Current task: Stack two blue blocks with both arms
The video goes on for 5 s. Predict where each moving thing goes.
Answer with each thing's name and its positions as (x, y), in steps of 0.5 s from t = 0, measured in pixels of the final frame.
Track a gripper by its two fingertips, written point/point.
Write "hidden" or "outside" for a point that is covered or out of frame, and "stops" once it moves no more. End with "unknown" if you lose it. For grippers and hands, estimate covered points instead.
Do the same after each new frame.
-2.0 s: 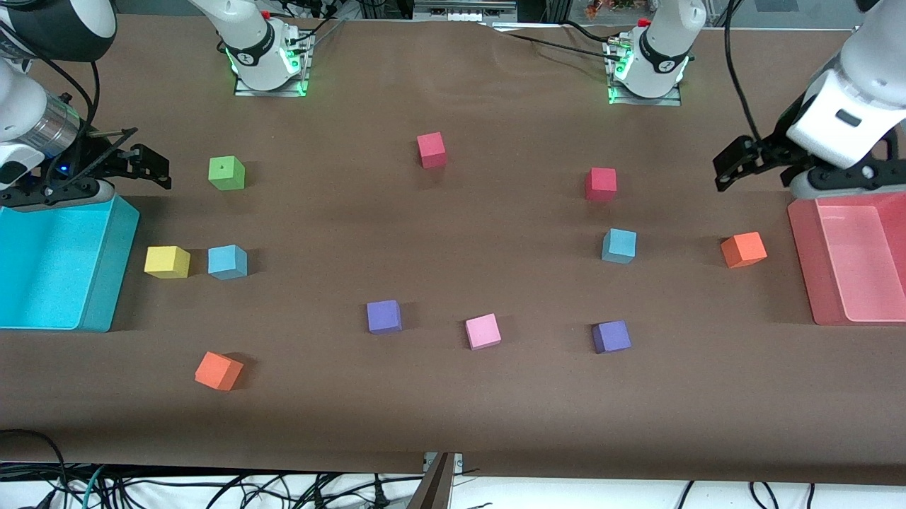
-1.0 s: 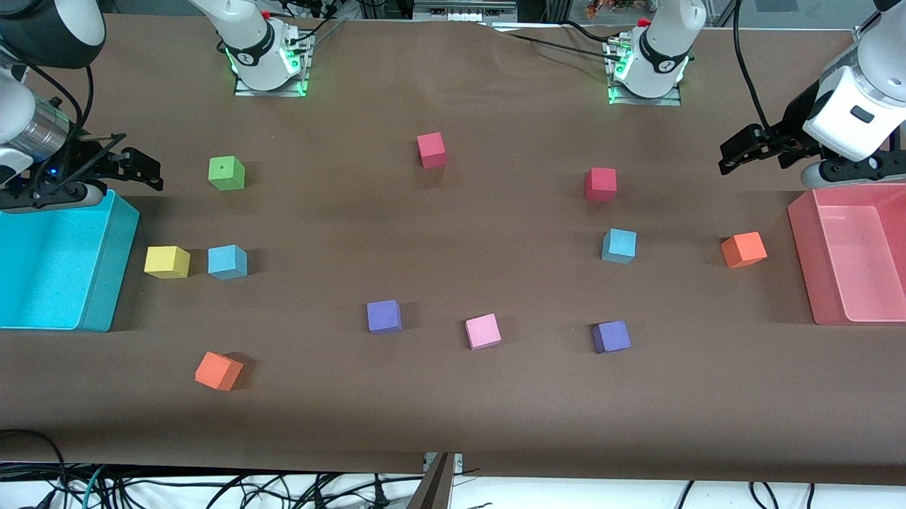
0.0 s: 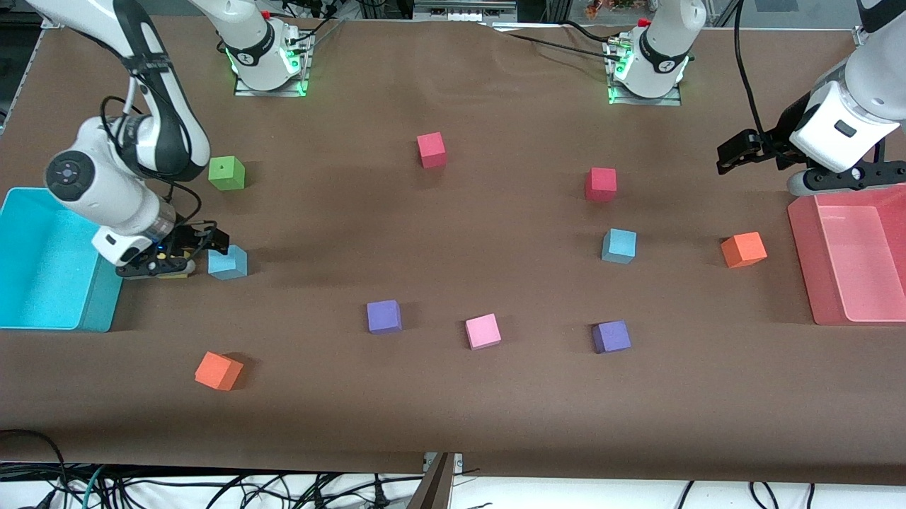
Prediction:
light blue block: (226, 262) (226, 262) (227, 261) (234, 257) (300, 240) (414, 235) (447, 241) (453, 246) stops
robot's left gripper: (721, 168)/(775, 164) (721, 169)/(775, 164) (722, 168)/(776, 163) (722, 166)/(777, 162) (720, 166)/(775, 162) (718, 167)/(772, 162) (702, 189)/(753, 185) (681, 218)/(727, 214) (644, 241)/(685, 239) (611, 243)/(649, 245) (605, 240)/(641, 245)
robot's right gripper: (182, 255)/(222, 251) (203, 258)/(241, 254) (213, 269)/(239, 266) (217, 263)/(241, 260) (285, 242)/(309, 242) (399, 232)/(422, 236) (435, 241)/(456, 245) (439, 248)/(464, 252) (438, 248)/(474, 252) (387, 242)/(428, 231) (398, 221)/(428, 198)

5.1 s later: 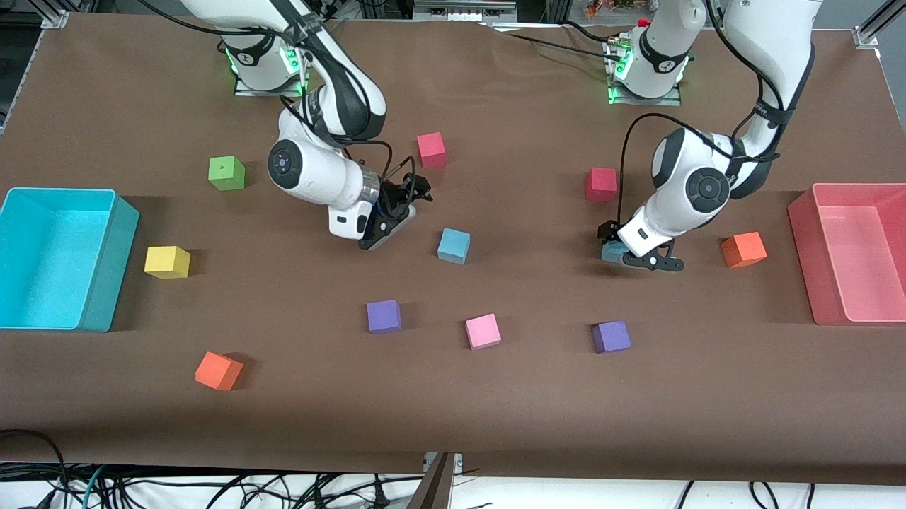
light blue block: (619, 246) (607, 247) (596, 247) (561, 243) (503, 238) (463, 236) (456, 233) stops
robot's left gripper: (604, 240)/(641, 245) (608, 242)/(631, 245) (605, 244)/(627, 246) (550, 235)/(574, 237) (481, 218)/(504, 222) (457, 231)/(479, 235) (448, 229)/(469, 233) (448, 228)/(469, 232) (446, 226)/(467, 230) (441, 226)/(479, 233) (435, 228)/(474, 235)
robot's right gripper: (399, 223)/(428, 199) (413, 237)/(435, 208) (416, 245)/(435, 215) (417, 247)/(435, 215) (422, 246)/(439, 214) (429, 247)/(446, 215) (429, 247)/(446, 215) (430, 247)/(446, 215) (430, 247)/(446, 215) (430, 247)/(446, 214) (415, 233)/(431, 201)

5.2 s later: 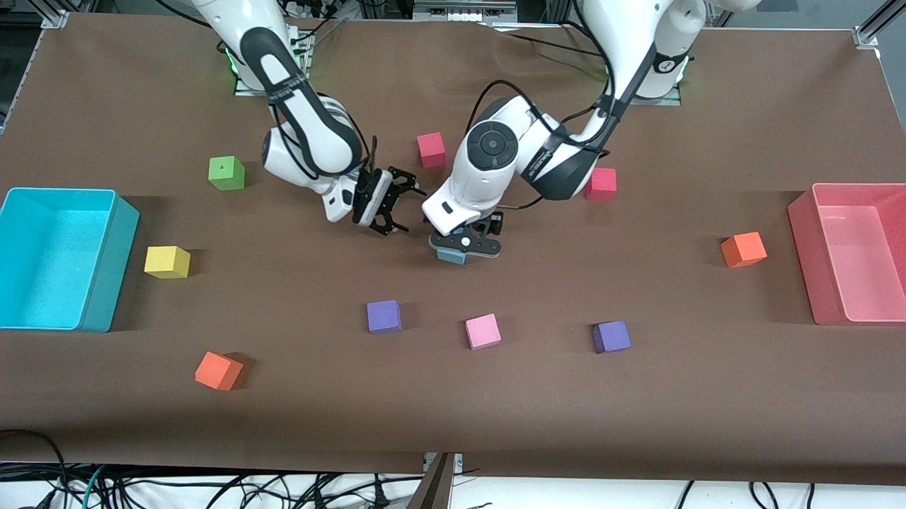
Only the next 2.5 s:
robot's left gripper: (439, 227)/(479, 233) (519, 234)/(566, 233) (655, 189)/(707, 185) (700, 164)/(756, 160) (703, 162)/(759, 158) (704, 158)/(760, 153)
robot's right gripper: (408, 227)/(424, 195) (370, 198)/(383, 164) (290, 175)/(311, 143) (184, 178)/(231, 163) (114, 177)/(170, 178) (75, 177)/(133, 175)

